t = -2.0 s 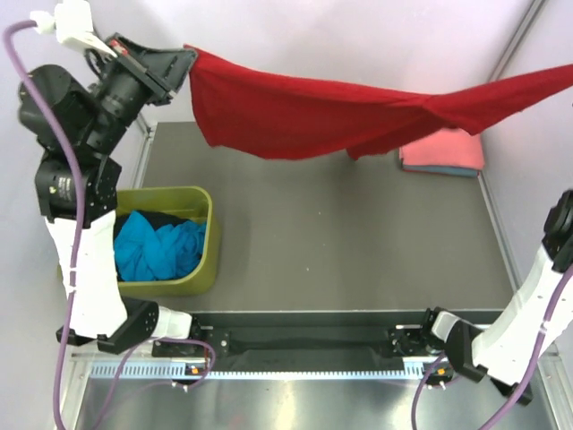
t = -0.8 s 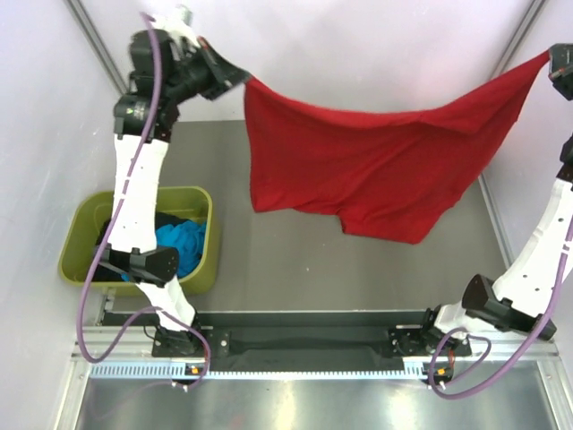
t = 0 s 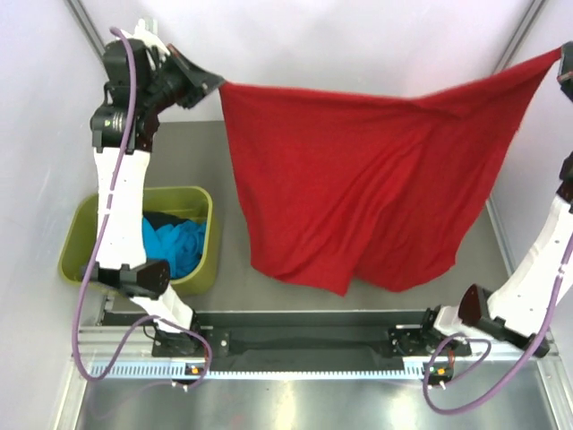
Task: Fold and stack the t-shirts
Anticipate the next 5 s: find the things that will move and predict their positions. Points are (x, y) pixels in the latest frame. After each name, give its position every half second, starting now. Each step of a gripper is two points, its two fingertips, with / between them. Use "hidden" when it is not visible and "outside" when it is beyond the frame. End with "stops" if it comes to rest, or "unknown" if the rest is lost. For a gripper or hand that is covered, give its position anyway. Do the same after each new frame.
red t-shirt: (374, 177) (372, 160) (376, 175) (375, 202) (360, 188) (344, 155) (339, 173) (336, 185) (336, 188) (336, 196) (337, 202)
robot's left gripper: (220, 78)/(220, 78) (192, 41)/(192, 41) (208, 78)/(208, 78) (192, 107)/(192, 107) (234, 79)/(234, 79) (227, 52)/(227, 52) (230, 167)/(230, 167) (235, 223)/(235, 223) (241, 206)/(241, 206) (242, 244)/(242, 244) (238, 258)/(238, 258)
robot's right gripper: (571, 44)/(571, 44) outside outside outside (495, 27)/(495, 27) outside (487, 151)/(487, 151) (467, 245)/(467, 245) (472, 237)/(472, 237) (477, 239)/(478, 239) (466, 266)/(467, 266)

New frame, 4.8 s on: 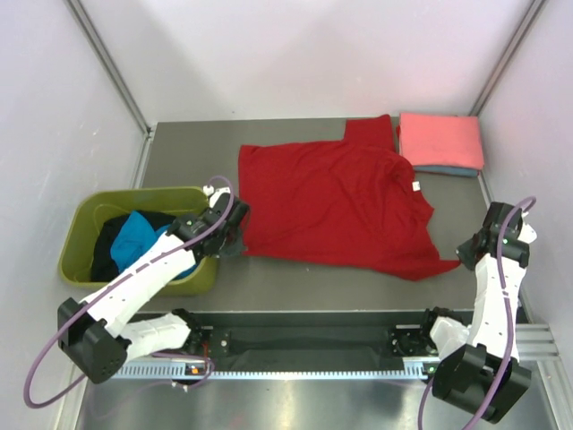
red t-shirt: (337, 202) (337, 204) (337, 205) (337, 204) (337, 199) (337, 194) (336, 192) (335, 189) stops
robot's left gripper: (238, 249)/(238, 249) (240, 263)/(240, 263) (240, 262)/(240, 262) (246, 254)/(246, 254) (240, 241)/(240, 241) (243, 227)/(243, 227) (240, 216)/(240, 216) (240, 210)/(240, 210) stops
robot's right gripper: (466, 261)/(466, 261) (466, 265)/(467, 266) (464, 263)/(464, 264) (460, 251)/(461, 251) (463, 231)/(464, 231) (464, 219)/(464, 219) (454, 207)/(454, 207) (452, 195)/(452, 195) (439, 186)/(439, 186) (438, 176)/(439, 176) (436, 175)/(436, 175)

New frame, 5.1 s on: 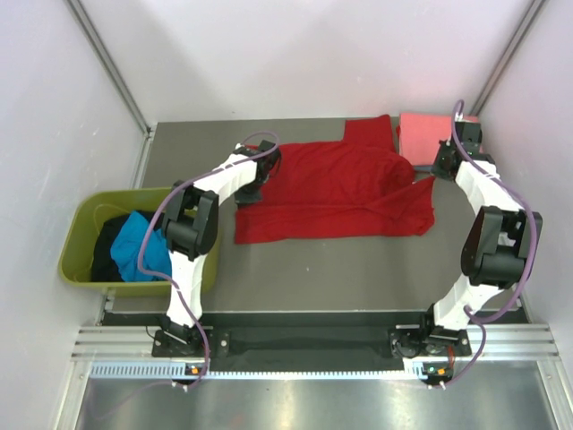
robot's left gripper: (239, 207)/(239, 207) (240, 196)/(245, 196) (270, 207)/(277, 208) (270, 226)/(275, 227) (269, 227)/(274, 227) (267, 228)/(273, 228) (266, 229)/(272, 229) (266, 229)/(272, 230) (265, 229)/(271, 230) (263, 233)/(269, 233) (257, 243)/(265, 245)
robot's right gripper: (436, 174)/(437, 174) (431, 166)/(441, 170) (429, 215)/(439, 222) (420, 233)/(429, 240) (431, 237)/(431, 237) (432, 233)/(438, 237) (421, 231)/(428, 235) (419, 233)/(426, 236) (444, 226)/(444, 226) (444, 237)/(446, 238) (449, 224)/(458, 227)

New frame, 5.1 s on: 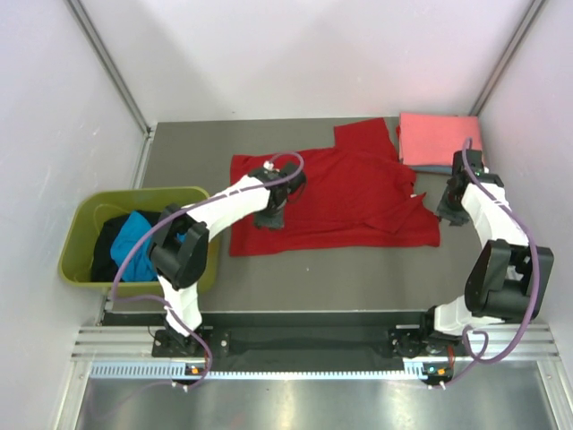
red t-shirt: (333, 194) (333, 194) (334, 195) (334, 195) (336, 196) (340, 198) (341, 199) (344, 206) stops
robot's left gripper: (259, 229)/(268, 230) (245, 234)/(251, 235) (244, 231)/(251, 232) (253, 236)/(261, 237) (247, 239)/(255, 240) (243, 253)/(252, 256) (252, 262)/(252, 262) (252, 278)/(253, 278) (253, 246)/(261, 248) (250, 230)/(260, 234) (248, 237)/(259, 241)
robot's right gripper: (442, 221)/(450, 224) (440, 240)/(445, 244) (447, 235)/(453, 239) (437, 233)/(444, 243) (439, 246)/(440, 247) (449, 249)/(450, 249) (451, 250)/(452, 251) (452, 261)/(452, 261) (460, 252)/(466, 259) (423, 243)/(430, 249) (408, 242)/(415, 248)

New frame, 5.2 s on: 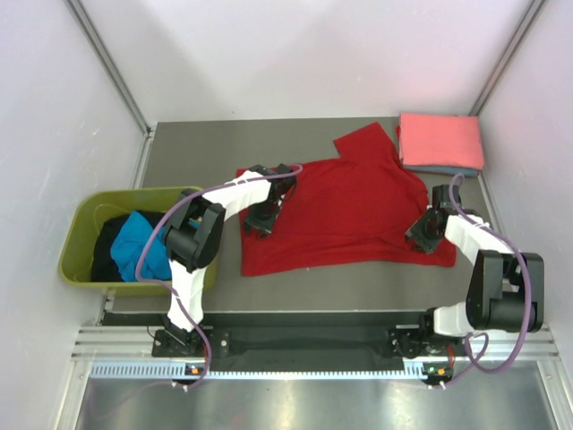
robot's left gripper: (248, 234)/(258, 239) (252, 235)/(252, 236) (251, 235)/(251, 235) (246, 234)/(246, 234) (243, 233)/(243, 233) (242, 234)/(242, 234) (241, 235)/(241, 235) (240, 229)/(242, 230) (270, 225)/(275, 226) (270, 249)/(275, 251) (263, 255)/(268, 256)
robot's right gripper: (407, 241)/(414, 247) (408, 242)/(410, 243) (399, 216)/(399, 216) (393, 204)/(393, 204) (392, 196)/(392, 196) (379, 190)/(380, 190) (369, 192)/(369, 192) (360, 191)/(369, 190) (422, 228)/(432, 234) (434, 249)/(443, 256) (447, 251)/(447, 251)

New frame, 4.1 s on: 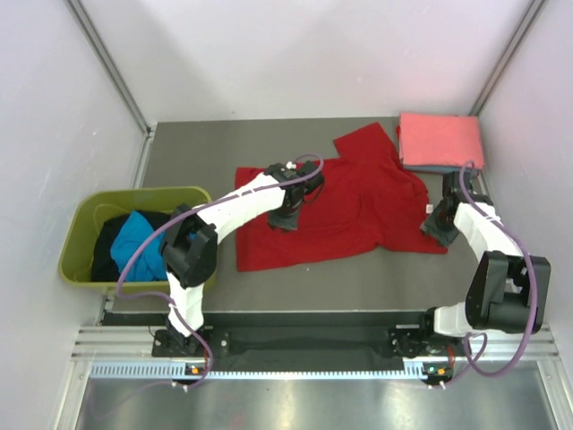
red t-shirt: (340, 203) (341, 205) (341, 207) (342, 213) stops
robot's left gripper: (275, 230)/(280, 231) (268, 251)/(273, 253) (262, 256)/(267, 257) (256, 264)/(261, 265) (293, 232)/(304, 235) (348, 220)/(356, 222) (358, 217)/(365, 219) (364, 213)/(372, 215) (369, 213)/(369, 213) (362, 208)/(362, 208) (360, 204)/(360, 204)
robot's right gripper: (427, 237)/(436, 244) (437, 250)/(443, 255) (448, 252)/(449, 252) (453, 261)/(453, 261) (454, 233)/(462, 240) (415, 189)/(423, 191) (410, 195)/(418, 196) (410, 199)/(416, 199) (409, 197)/(409, 197) (410, 187)/(410, 187) (409, 184)/(410, 184)

